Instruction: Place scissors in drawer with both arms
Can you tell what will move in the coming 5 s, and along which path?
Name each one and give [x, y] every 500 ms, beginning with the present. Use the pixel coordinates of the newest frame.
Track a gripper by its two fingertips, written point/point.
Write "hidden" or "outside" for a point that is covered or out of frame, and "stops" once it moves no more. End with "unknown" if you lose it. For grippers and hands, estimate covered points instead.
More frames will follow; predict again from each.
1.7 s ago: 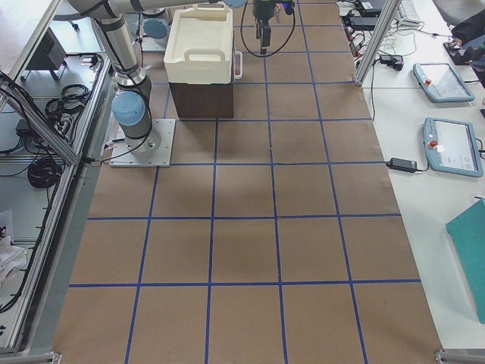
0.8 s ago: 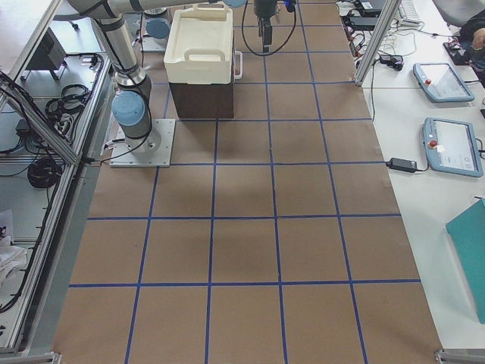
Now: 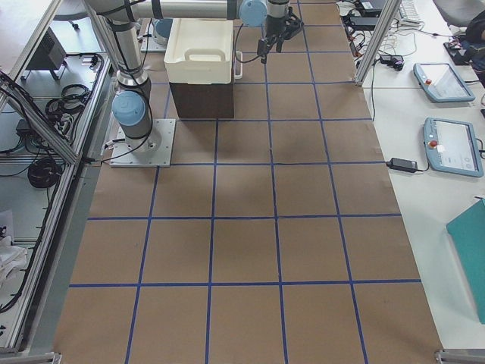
robot's left gripper: outside outside [288, 6]/[274, 7] [285, 8]/[273, 9] [284, 9]/[272, 10] [282, 12]/[272, 12] [281, 13]/[273, 13] [280, 13]/[274, 13] stops
robot's right gripper: [278, 53]/[264, 63] [276, 56]/[258, 60] [272, 63]/[253, 62] [268, 67]/[250, 63] [263, 69]/[246, 64] [261, 70]/[244, 64] [259, 71]/[242, 64] [257, 72]/[240, 65] [256, 74]/[240, 67] [256, 76]/[239, 69] [254, 78]/[238, 70]

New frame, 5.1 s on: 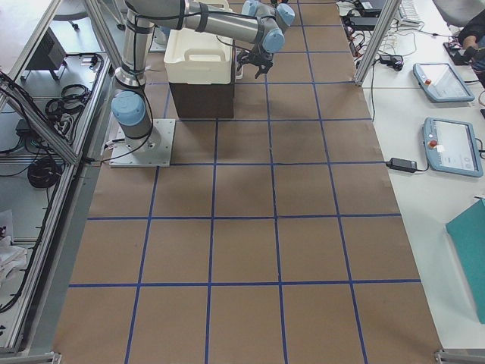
wooden drawer with white handle: [217, 70] [220, 70] [224, 70] [229, 70] [234, 70] [239, 71] [244, 71] [248, 71] [251, 71] stops
robot's left gripper: [282, 9]/[277, 9] [287, 5]/[282, 5] [292, 6]/[287, 7] [293, 10]/[288, 11] [291, 13]/[286, 14] [289, 16]/[283, 17] [288, 18]/[283, 19] [288, 20]/[282, 21] stops
robot's right gripper: [254, 78]/[238, 70] [260, 76]/[243, 71] [264, 75]/[247, 71] [270, 73]/[253, 71] [276, 74]/[259, 72] [280, 75]/[264, 74] [285, 75]/[268, 75] [290, 76]/[273, 76] [292, 77]/[275, 77] [295, 76]/[278, 77] [296, 74]/[279, 75]

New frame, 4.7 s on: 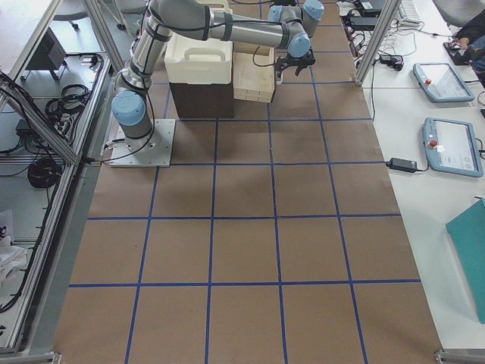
orange-handled scissors: hidden hidden hidden hidden [269, 23] [263, 30] [253, 42] [252, 51] [251, 58] [250, 60] [250, 62]
robot's left gripper: [286, 20]/[280, 21] [285, 22]/[279, 23] [283, 19]/[277, 20] [282, 17]/[276, 18] [278, 20]/[272, 21] [265, 31]/[258, 33] [257, 42]/[251, 44] [257, 53]/[251, 54] [255, 59]/[249, 60] [255, 61]/[249, 62] [255, 64]/[249, 65]
robot's right gripper: [295, 76]/[279, 77] [294, 70]/[277, 71] [292, 57]/[275, 61] [295, 53]/[279, 59] [296, 49]/[285, 59] [292, 45]/[287, 58] [285, 45]/[285, 59] [283, 47]/[284, 61] [281, 50]/[283, 64] [280, 48]/[282, 63] [279, 44]/[280, 60]

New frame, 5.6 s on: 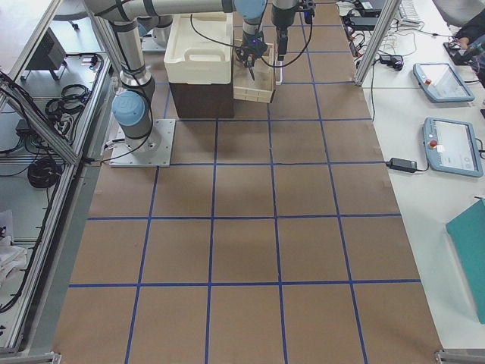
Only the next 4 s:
robot's left gripper: [253, 65]/[247, 66] [256, 64]/[244, 66] [261, 56]/[247, 60] [274, 28]/[260, 34] [274, 2]/[262, 9] outside outside outside outside

